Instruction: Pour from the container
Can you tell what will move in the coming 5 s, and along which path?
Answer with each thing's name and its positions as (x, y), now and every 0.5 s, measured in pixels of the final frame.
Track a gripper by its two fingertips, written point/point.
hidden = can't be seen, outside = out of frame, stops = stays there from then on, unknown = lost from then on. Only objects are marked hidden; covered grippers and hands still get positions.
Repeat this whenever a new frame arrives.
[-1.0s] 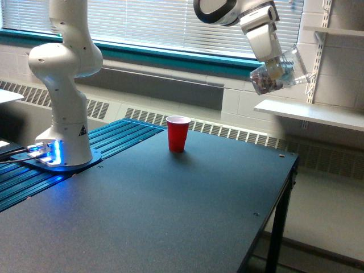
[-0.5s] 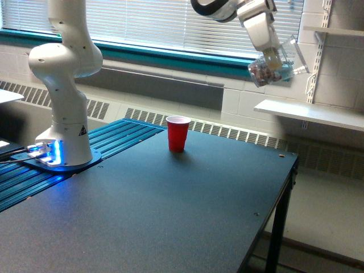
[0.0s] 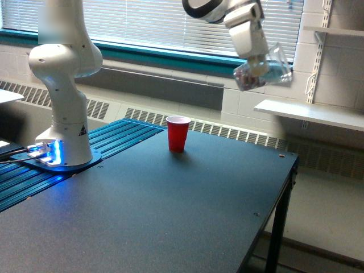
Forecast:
clear plastic container: (262, 69) (246, 76) (226, 75) (209, 82) (194, 85) (179, 88) (169, 92) (164, 94) (160, 97) (158, 100) (158, 101)
small colorful beans: (247, 80) (232, 85) (214, 84) (199, 88) (186, 90) (173, 93) (163, 95) (158, 98) (156, 102) (157, 105) hidden
gripper: (260, 73)/(260, 73) (243, 80)/(244, 79) (224, 77)/(225, 77) (205, 86)/(206, 85) (190, 86)/(190, 86) (179, 90)/(180, 90) (167, 93)/(167, 93) (163, 96)/(163, 95) (159, 98)/(159, 98) (157, 101)/(157, 100) (156, 103)/(157, 102)

